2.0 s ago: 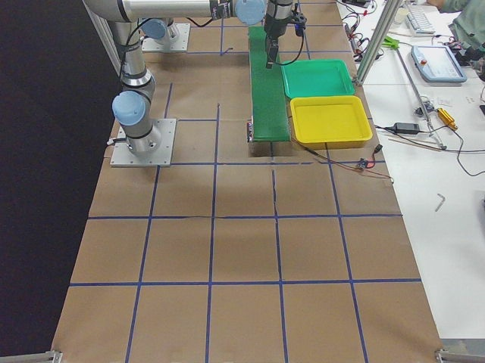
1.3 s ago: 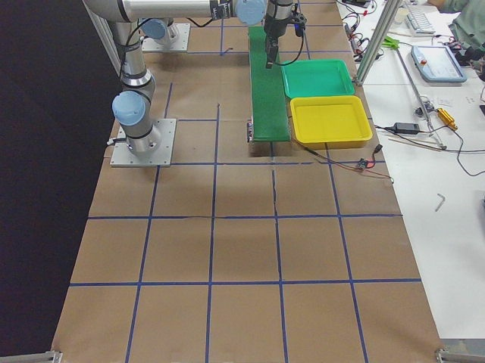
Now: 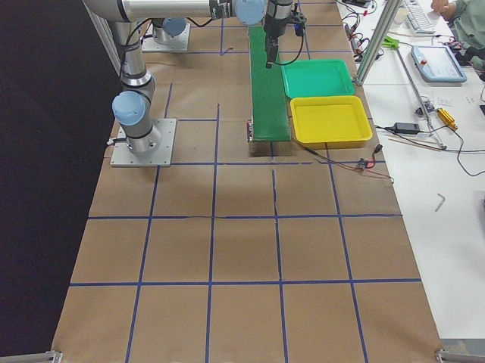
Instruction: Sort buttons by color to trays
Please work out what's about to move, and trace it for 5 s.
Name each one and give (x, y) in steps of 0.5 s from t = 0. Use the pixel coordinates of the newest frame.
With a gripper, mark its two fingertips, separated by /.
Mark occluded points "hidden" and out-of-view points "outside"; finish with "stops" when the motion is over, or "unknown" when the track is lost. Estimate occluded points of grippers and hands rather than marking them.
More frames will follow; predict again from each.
robot's left gripper: outside outside outside (252, 1)/(251, 7) (250, 5)/(250, 10) (252, 3)/(252, 7) outside/(258, 1) (268, 1)/(262, 4) (270, 12)/(262, 13) (267, 22)/(259, 22) (269, 29)/(260, 28)
robot's right gripper: (267, 53)/(268, 68) (267, 53)/(268, 68) (268, 53)/(268, 68) (268, 53)/(268, 68) (267, 53)/(268, 68) (267, 53)/(268, 68) (266, 53)/(267, 68) (265, 53)/(268, 68) (258, 56)/(270, 70) (252, 62)/(271, 72) (255, 72)/(276, 76)

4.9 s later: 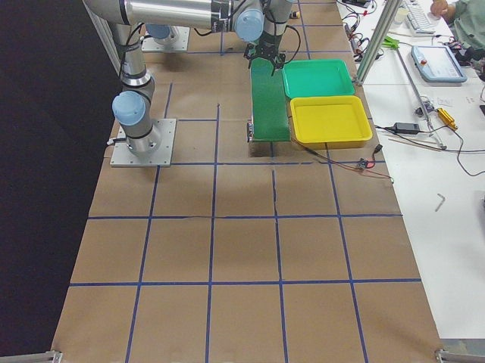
orange cylinder: hidden hidden hidden hidden (264, 58) (264, 62) (265, 68) (265, 74) (266, 80) (266, 87) (266, 94)
robot's left gripper: (268, 29)/(260, 28) (274, 22)/(258, 22) (269, 11)/(254, 11) (258, 14)/(243, 12) (252, 18)/(238, 15) (253, 22)/(240, 19) (253, 21)/(245, 19) (259, 18)/(251, 17) (269, 14)/(261, 14) (267, 26)/(259, 26) (264, 32)/(255, 32)
robot's right gripper: (251, 70)/(273, 75) (262, 77)/(283, 79) (255, 75)/(276, 77) (250, 70)/(271, 72) (247, 69)/(268, 72) (247, 71)/(268, 73) (248, 71)/(269, 73) (248, 71)/(269, 73) (248, 71)/(269, 73) (249, 67)/(270, 68) (250, 66)/(270, 67)

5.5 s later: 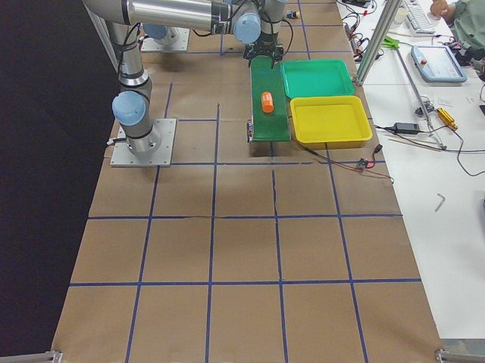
orange cylinder: (267, 102) (267, 110) (268, 121) (269, 137) (270, 156) (271, 169) stops
orange cylinder: hidden hidden (263, 54) (263, 57) (264, 63) (265, 69) (265, 75) (266, 82) (266, 89) (267, 97) (267, 105)
robot's left gripper: (271, 24)/(255, 24) (268, 8)/(253, 9) (263, 2)/(249, 4) (261, 6)/(248, 8) (261, 14)/(248, 15) (259, 18)/(248, 19) (258, 13)/(253, 13) (262, 13)/(257, 14) (263, 26)/(257, 27) (265, 27)/(254, 28) (266, 12)/(251, 14)

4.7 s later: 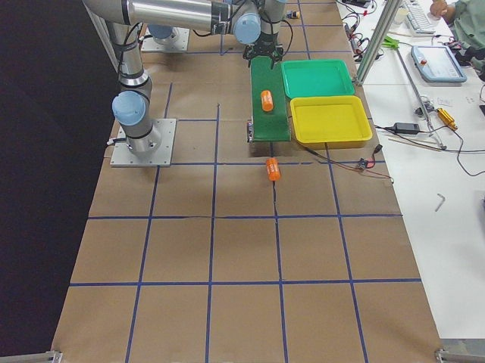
orange cylinder: (267, 101) (267, 109) (268, 117) (269, 125) (270, 142) (270, 151) stops
green push button: hidden hidden hidden (263, 61) (263, 65) (264, 72) (265, 78) (265, 85) (266, 92) (273, 96) (291, 86)
robot's left gripper: (267, 22)/(252, 23) (265, 8)/(250, 9) (265, 5)/(250, 5) (267, 11)/(254, 11) (266, 16)/(256, 15) (265, 13)/(259, 13) (267, 15)/(261, 16) (268, 28)/(261, 29) (270, 28)/(258, 29) (278, 12)/(263, 14) (284, 10)/(270, 11)
robot's right gripper: (249, 67)/(270, 68) (249, 67)/(270, 68) (249, 67)/(270, 68) (249, 66)/(270, 68) (250, 72)/(270, 74) (255, 73)/(275, 74) (259, 72)/(277, 72) (258, 78)/(276, 79) (259, 93)/(275, 94) (267, 101)/(274, 101) (280, 95)/(287, 94)

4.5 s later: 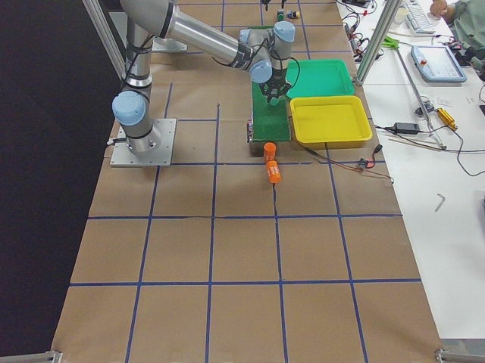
green push button: (274, 97) (293, 85) (302, 82) (307, 83) (312, 85) (312, 85) (312, 85) (312, 85) (312, 85) (312, 85) hidden
yellow push button: hidden hidden hidden hidden (268, 65) (268, 71) (269, 79) (270, 87) (271, 94) (271, 102) (287, 100)
robot's left gripper: (278, 11)/(264, 13) (284, 10)/(270, 11) (281, 15)/(267, 14) (282, 18)/(268, 17) (280, 19)/(274, 19) (280, 16)/(275, 16) (277, 18)/(272, 18) (267, 28)/(262, 28) (265, 31)/(257, 31) (271, 18)/(257, 21) (275, 2)/(265, 8)
robot's right gripper: (267, 101)/(275, 101) (281, 93)/(289, 93) (305, 82)/(312, 81) (310, 79)/(317, 78) (303, 73)/(320, 71) (286, 70)/(306, 70) (264, 70)/(284, 71) (261, 78)/(280, 80) (260, 90)/(278, 90) (265, 100)/(278, 100) (272, 104)/(280, 104)

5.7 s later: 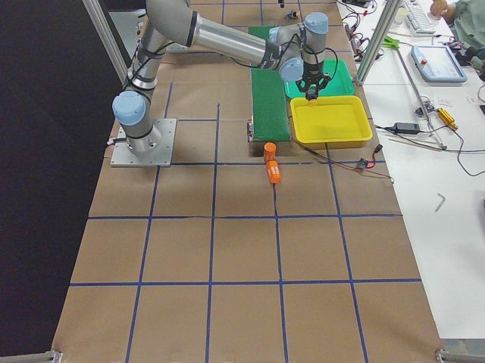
yellow push button: (312, 97) (312, 103) (312, 110) stops
green push button: hidden hidden hidden hidden hidden (268, 85) (270, 92) (273, 99) (282, 97) (295, 90) (304, 85)
yellow push button: (293, 14) (293, 14) (293, 14) hidden hidden hidden hidden (264, 24) hidden hidden hidden
robot's left gripper: (284, 1)/(281, 9) (289, 4)/(288, 12) (293, 8)/(292, 15) (291, 13)/(290, 19) (287, 12)/(286, 15) (280, 8)/(277, 11) (275, 13)/(270, 15) (268, 23)/(261, 23) (263, 33)/(256, 32) (269, 30)/(254, 30) (270, 13)/(255, 15)
robot's right gripper: (307, 98)/(316, 96) (312, 104)/(320, 103) (304, 94)/(323, 92) (284, 76)/(304, 77) (271, 66)/(290, 68) (262, 77)/(281, 78) (262, 90)/(279, 91) (268, 100)/(276, 101) (272, 105)/(280, 105) (286, 92)/(295, 91) (312, 82)/(321, 81)

